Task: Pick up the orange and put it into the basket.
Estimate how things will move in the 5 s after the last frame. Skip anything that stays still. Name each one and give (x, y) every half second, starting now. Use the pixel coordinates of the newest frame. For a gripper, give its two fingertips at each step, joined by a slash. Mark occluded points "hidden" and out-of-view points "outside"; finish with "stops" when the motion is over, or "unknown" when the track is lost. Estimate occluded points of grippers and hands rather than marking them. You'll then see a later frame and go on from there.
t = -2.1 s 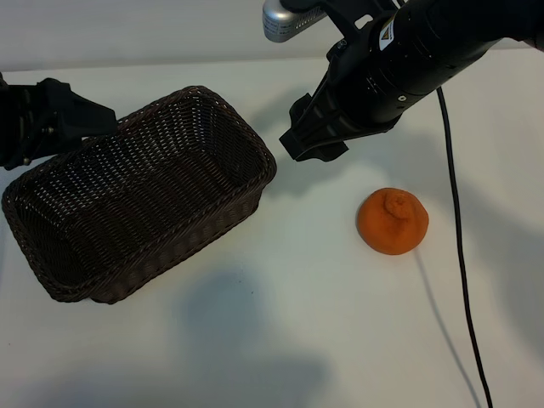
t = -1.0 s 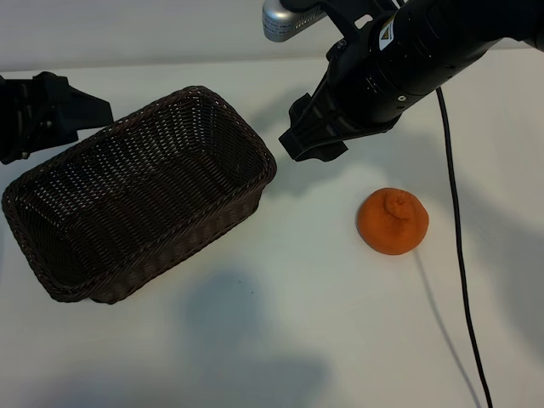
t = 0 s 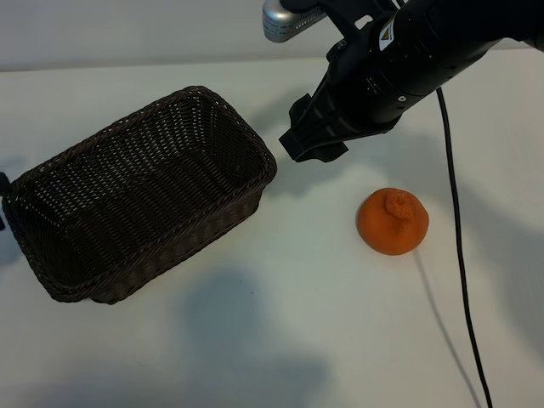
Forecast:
dark brown wicker basket: (140, 194) (140, 194) (140, 194) (140, 194) (140, 194) (156, 198) (176, 176) (197, 162) (218, 153) (220, 149) (217, 148)
robot's left gripper: outside outside/(22, 233) (13, 245)/(49, 221) (26, 253)/(61, 229) (41, 251)/(56, 241) (48, 243)/(58, 237) (72, 192)/(81, 187) (70, 162)/(80, 159) (110, 137)/(118, 135) (126, 143)/(135, 141) (124, 140)/(133, 138)
robot's right gripper: (294, 149)/(333, 124) (299, 158)/(337, 132) (300, 159)/(338, 133) (300, 160)/(339, 134) (302, 164)/(341, 138) (302, 164)/(341, 138) (303, 165)/(341, 139) (305, 170)/(343, 144) stops

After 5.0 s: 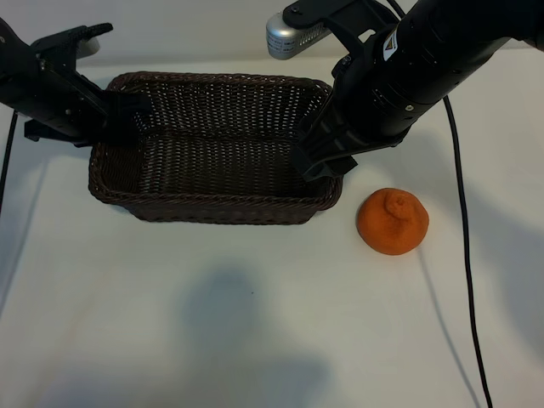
dark brown wicker basket: (217, 148) (219, 153) (221, 158) stops
robot's left gripper: (124, 140)/(133, 138) (127, 146)/(135, 144) (126, 148)/(135, 146) (113, 159)/(151, 150) (99, 154)/(137, 146) (69, 113)/(110, 105) (88, 100)/(127, 91) (88, 101)/(127, 92) stops
robot's right gripper: (304, 170)/(342, 144) (304, 169)/(342, 144) (304, 169)/(342, 144) (304, 169)/(342, 144) (304, 169)/(342, 144) (293, 166)/(333, 143) (379, 163)/(420, 132) (400, 158)/(441, 136) (378, 208)/(414, 190) (373, 213)/(394, 202) (387, 204)/(394, 201)

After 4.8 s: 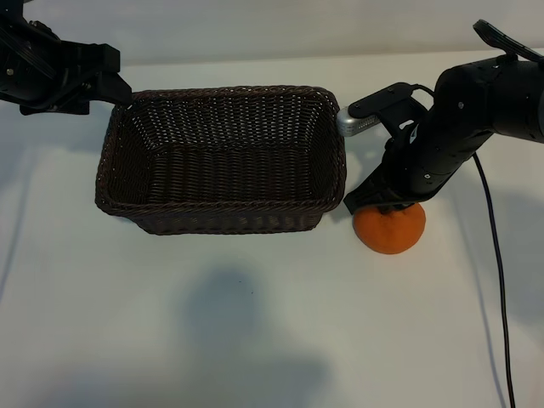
orange: (389, 220) (402, 197) (403, 113) (329, 117) (278, 139) (245, 175) (239, 184) stops
robot's right gripper: (381, 208)/(387, 205) (405, 180)/(412, 176) (413, 86)/(421, 83) (327, 74)/(334, 71) (244, 130)/(250, 125) (231, 166)/(236, 162) (223, 179)/(244, 164) (210, 153)/(242, 134) (239, 120)/(271, 96) (245, 116)/(278, 92) (246, 115)/(281, 93)

